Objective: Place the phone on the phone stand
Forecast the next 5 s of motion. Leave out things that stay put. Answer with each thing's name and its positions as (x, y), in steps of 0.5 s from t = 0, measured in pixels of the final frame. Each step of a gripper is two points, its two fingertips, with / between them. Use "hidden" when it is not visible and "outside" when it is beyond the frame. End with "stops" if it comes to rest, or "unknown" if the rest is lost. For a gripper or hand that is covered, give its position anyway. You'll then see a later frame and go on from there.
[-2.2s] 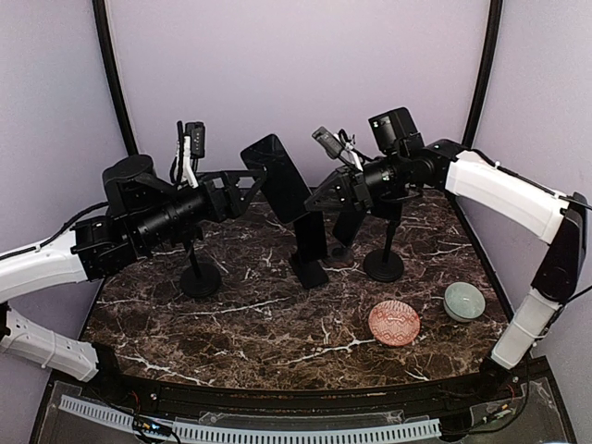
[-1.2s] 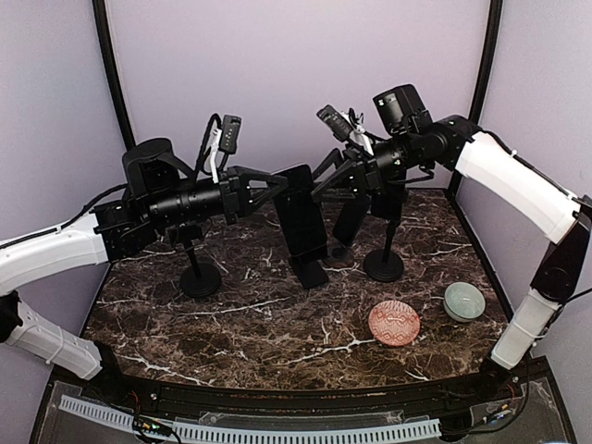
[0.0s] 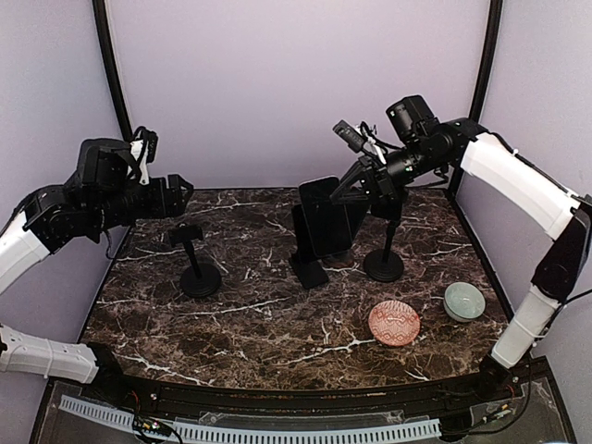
black phone with purple edge: (326, 216) (327, 218) (327, 218) (328, 220) (328, 222) (336, 209) (337, 207) (339, 205) (340, 203) (334, 208) (319, 214)
black round-base phone stand: (196, 265) (196, 265) (196, 265) (197, 265) (199, 265) (231, 261) (263, 285) (283, 300) (291, 305) stops
robot's left gripper: (162, 192)/(193, 190) (154, 225)/(177, 224) (160, 231)/(181, 231) (166, 237)/(182, 240) (177, 240)/(182, 242) (189, 234)/(194, 236) (228, 251)/(234, 253) (268, 280)/(275, 283) (269, 276)/(279, 280) (265, 239)/(291, 248) (283, 200)/(301, 213)
robot's right gripper: (332, 199)/(332, 197) (334, 201)/(333, 200) (334, 201)/(333, 200) (333, 202)/(333, 201) (334, 205)/(333, 204) (342, 193)/(342, 191) (343, 193)/(343, 191) (351, 185)/(351, 183) (348, 188)/(348, 186) (348, 188)/(347, 187) (329, 194)/(327, 192)

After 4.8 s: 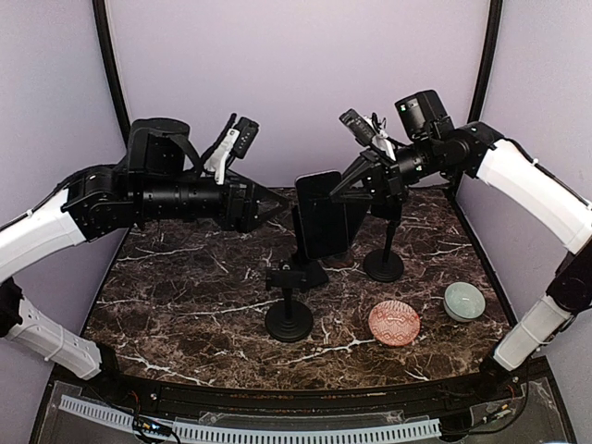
black phone with purple edge: (322, 215) (313, 213) (300, 209) (270, 196) (252, 197) (249, 199) (250, 203) (250, 206) (250, 209) (251, 211) (269, 231)
black round-base phone stand: (289, 305) (289, 305) (289, 305) (289, 305) (289, 305) (288, 305) (288, 305) (288, 305) (288, 305) (290, 306) (303, 321)
robot's left gripper: (269, 194)/(289, 206) (310, 214)/(316, 221) (312, 215)/(313, 217) (267, 194)/(268, 196) (252, 200)/(254, 201) (249, 202)/(251, 204) (250, 206)/(252, 207) (251, 208)/(252, 209) (251, 211)/(253, 212) (253, 215)/(254, 216) (272, 236)/(272, 238)
robot's right gripper: (332, 196)/(331, 194) (321, 193)/(320, 191) (323, 196)/(319, 191) (337, 242)/(332, 228) (315, 278)/(313, 262) (302, 295)/(301, 279) (296, 298)/(299, 279) (293, 289)/(297, 278) (296, 287)/(298, 279) (300, 289)/(301, 280) (320, 299)/(319, 292)

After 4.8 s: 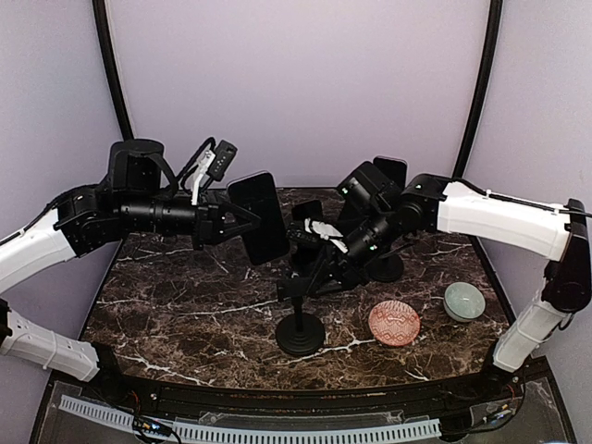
black phone with purple edge: (258, 218) (286, 250) (272, 248) (271, 248) (278, 253) (279, 252) (281, 250) (293, 254) (335, 292) (340, 295) (332, 295)
black round-base phone stand: (299, 318) (311, 325) (307, 327) stops
robot's left gripper: (260, 222)/(261, 223) (287, 255)/(287, 257) (271, 252)/(271, 254) (270, 251)/(271, 253) (277, 256)/(277, 259) (279, 255)/(279, 258) (279, 255)/(279, 257) (290, 255)/(290, 258) (343, 307)/(343, 309) (338, 293)/(338, 295) (330, 296)/(329, 298)
robot's right gripper: (309, 294)/(308, 286) (335, 302)/(333, 295) (321, 299)/(319, 292) (321, 306)/(313, 288) (337, 310)/(328, 291) (338, 312)/(330, 297) (333, 306)/(328, 298) (332, 305)/(328, 297) (330, 303)/(326, 295) (334, 305)/(330, 297) (336, 305)/(332, 297)

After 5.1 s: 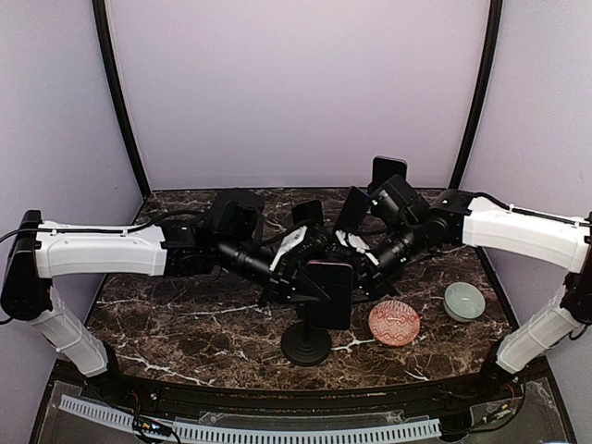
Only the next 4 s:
black phone with purple edge: (329, 295) (315, 293) (320, 286) (331, 281) (351, 281) (356, 282) (356, 282) (353, 279) (350, 277)
black round-base phone stand: (307, 328) (311, 324) (321, 316) (332, 314) (340, 314) (342, 314) (343, 313) stops
robot's left gripper: (327, 295)/(326, 298) (311, 293)/(311, 296) (314, 288)/(315, 290) (324, 281)/(325, 284) (348, 283)/(349, 285) (353, 285)/(354, 287) (354, 280)/(357, 285) (353, 270)/(370, 307) (315, 240)/(341, 278)
robot's right gripper: (335, 304)/(332, 296) (334, 302)/(331, 293) (344, 293)/(342, 285) (358, 296)/(354, 288) (373, 297)/(369, 289) (376, 298)/(372, 289) (376, 305)/(368, 286) (385, 298)/(374, 272) (397, 263)/(395, 239)

